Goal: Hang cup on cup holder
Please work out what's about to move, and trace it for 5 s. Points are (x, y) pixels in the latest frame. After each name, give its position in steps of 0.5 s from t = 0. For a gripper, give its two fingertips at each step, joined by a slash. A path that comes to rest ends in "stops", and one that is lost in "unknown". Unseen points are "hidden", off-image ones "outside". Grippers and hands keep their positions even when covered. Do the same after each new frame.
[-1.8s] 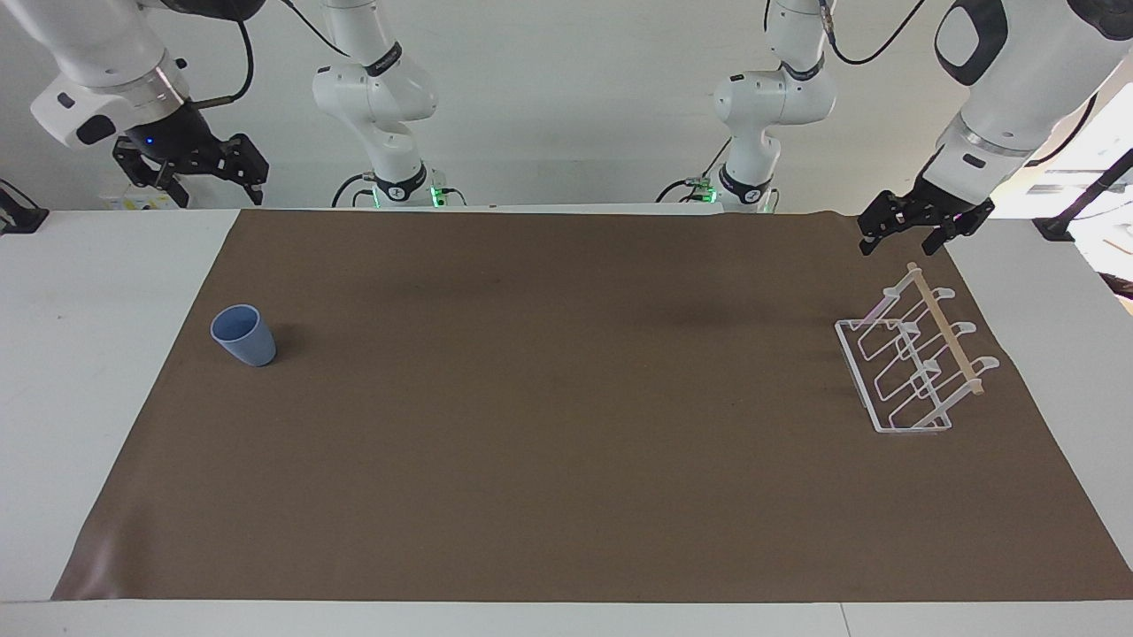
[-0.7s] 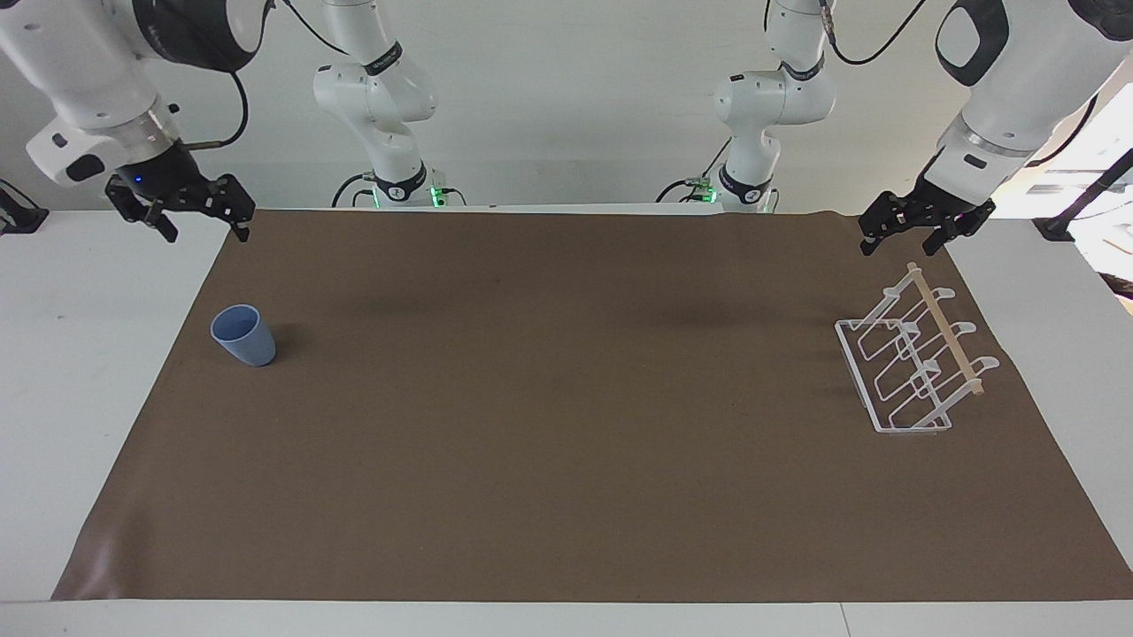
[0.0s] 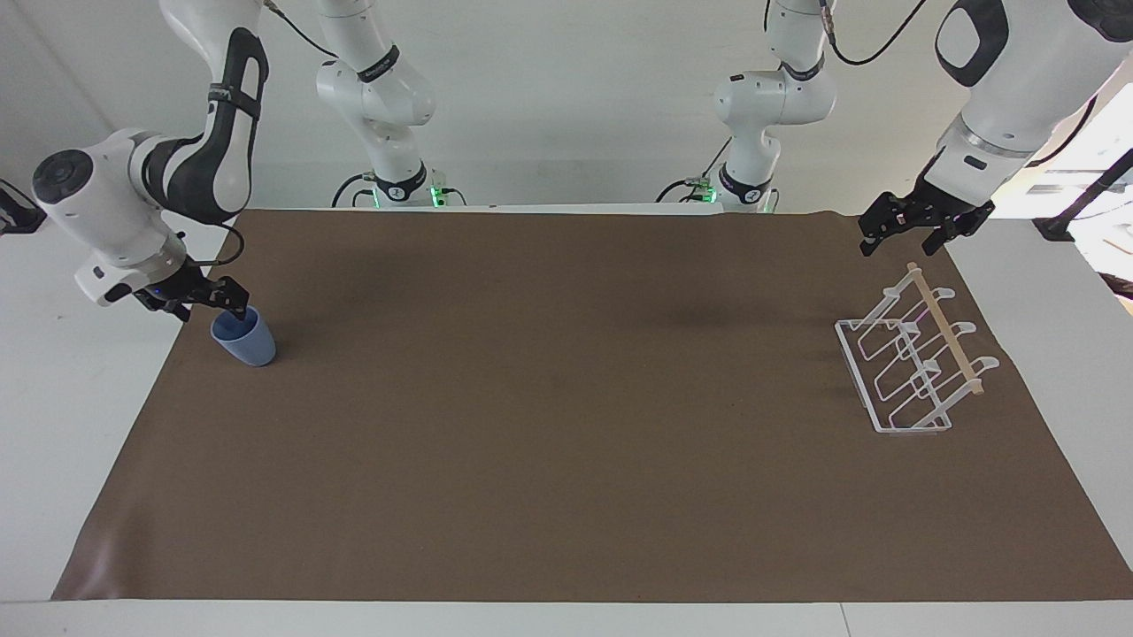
blue plastic cup: (244, 336) (244, 336) (252, 334) (288, 315) (395, 291) (511, 279) (590, 267) (611, 266) (611, 268) (645, 276) (745, 293)
robot's left gripper: (869, 250)/(928, 249) (869, 250)/(927, 248) (862, 252)/(918, 247) (861, 259)/(905, 238) (792, 259)/(812, 224) (731, 258)/(723, 214) (657, 267)/(646, 222) (625, 295)/(616, 252) (620, 292)/(615, 255) (647, 296)/(643, 259) (740, 319)/(739, 283)
robot's right gripper: (190, 319)/(242, 317) (196, 328)/(242, 325) (227, 333)/(237, 333) (255, 319)/(257, 319) (376, 303)/(378, 302) (497, 286)/(498, 285) (585, 270)/(586, 269) (599, 272)/(601, 272) (598, 273)/(599, 272) (581, 274)/(600, 266) (437, 304)/(464, 294)

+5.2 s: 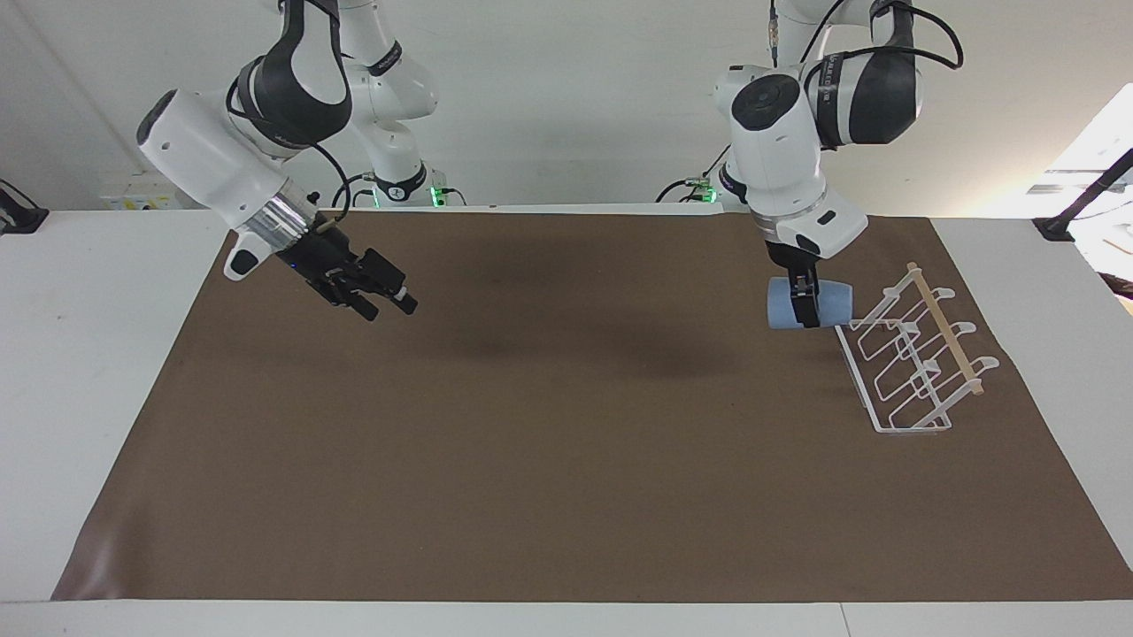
blue plastic cup: (809, 303) (920, 314) (951, 343) (956, 352) (929, 360) (908, 377) stops
robot's left gripper: (811, 323)/(810, 285) (918, 338)/(918, 293) (958, 375)/(954, 329) (965, 374)/(957, 331) (943, 376)/(935, 335) (960, 390)/(947, 341) (959, 363)/(952, 310) (981, 296)/(998, 242) (913, 282)/(959, 249) (882, 246)/(936, 237) (864, 238)/(925, 238)
robot's right gripper: (381, 315)/(417, 308) (285, 285)/(344, 286) (236, 222)/(302, 229) (219, 211)/(283, 220) stops

